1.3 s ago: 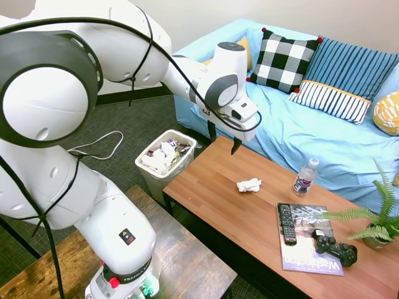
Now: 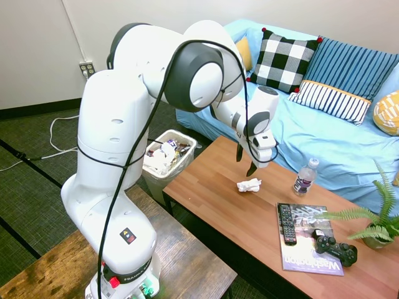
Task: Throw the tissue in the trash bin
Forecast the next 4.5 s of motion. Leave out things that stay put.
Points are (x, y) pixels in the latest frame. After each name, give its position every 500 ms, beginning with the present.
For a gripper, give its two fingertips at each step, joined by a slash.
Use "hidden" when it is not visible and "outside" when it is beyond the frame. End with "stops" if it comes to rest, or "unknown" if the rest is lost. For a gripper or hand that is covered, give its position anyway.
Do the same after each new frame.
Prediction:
crumpled white tissue: (249, 186) (249, 186) (249, 186) (249, 186) (248, 186) (246, 166) (212, 143) (178, 121) (170, 123) (166, 127)
gripper: (248, 173)/(239, 160) (251, 187)/(244, 174) (252, 192)/(246, 179) (251, 192)/(246, 181) (250, 188)/(248, 183) (245, 161)/(244, 161) (211, 124)/(211, 124) (179, 122)/(179, 122) (172, 124)/(172, 124) (171, 126)/(167, 124)

